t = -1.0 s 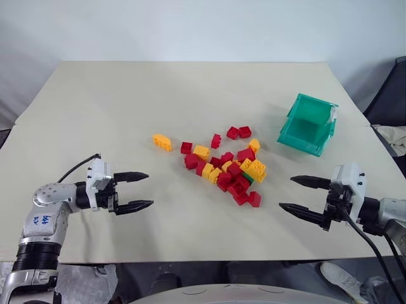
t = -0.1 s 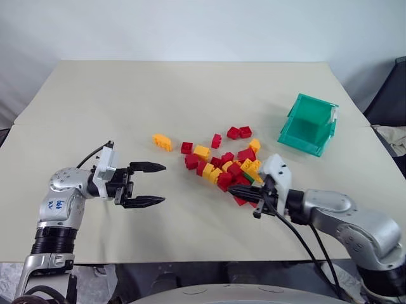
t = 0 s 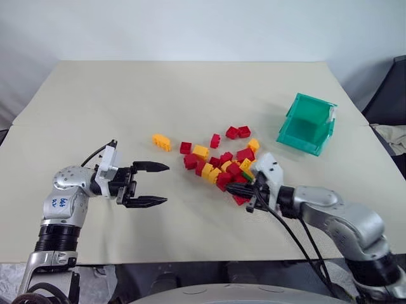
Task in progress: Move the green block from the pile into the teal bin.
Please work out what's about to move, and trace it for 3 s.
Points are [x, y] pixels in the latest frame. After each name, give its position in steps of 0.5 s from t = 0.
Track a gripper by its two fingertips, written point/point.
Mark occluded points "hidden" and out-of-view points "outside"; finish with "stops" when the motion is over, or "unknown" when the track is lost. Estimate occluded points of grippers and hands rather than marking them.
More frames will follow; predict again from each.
green block: [247, 177] [255, 174] [261, 172] [261, 172] [273, 154] [285, 137] [308, 118]
long yellow block: [256, 169] [270, 157] [280, 148] stops
long yellow block: [250, 168] [255, 160] [258, 155] stops
red block: [246, 155] [236, 144] [228, 136] stops
red block: [234, 170] [231, 174] [228, 177] stops
left gripper: [169, 168]/[167, 199] [172, 168]/[170, 200] [176, 168]/[174, 200] [178, 167]/[176, 198] [178, 166]/[177, 198] [178, 166]/[178, 197] [182, 159]/[185, 189]
right gripper: [225, 186]/[225, 188] [250, 175]/[250, 176] [277, 171]/[275, 175] [297, 162]/[283, 186] [292, 149]/[282, 166] [288, 136]/[281, 147] [301, 119]/[296, 123]

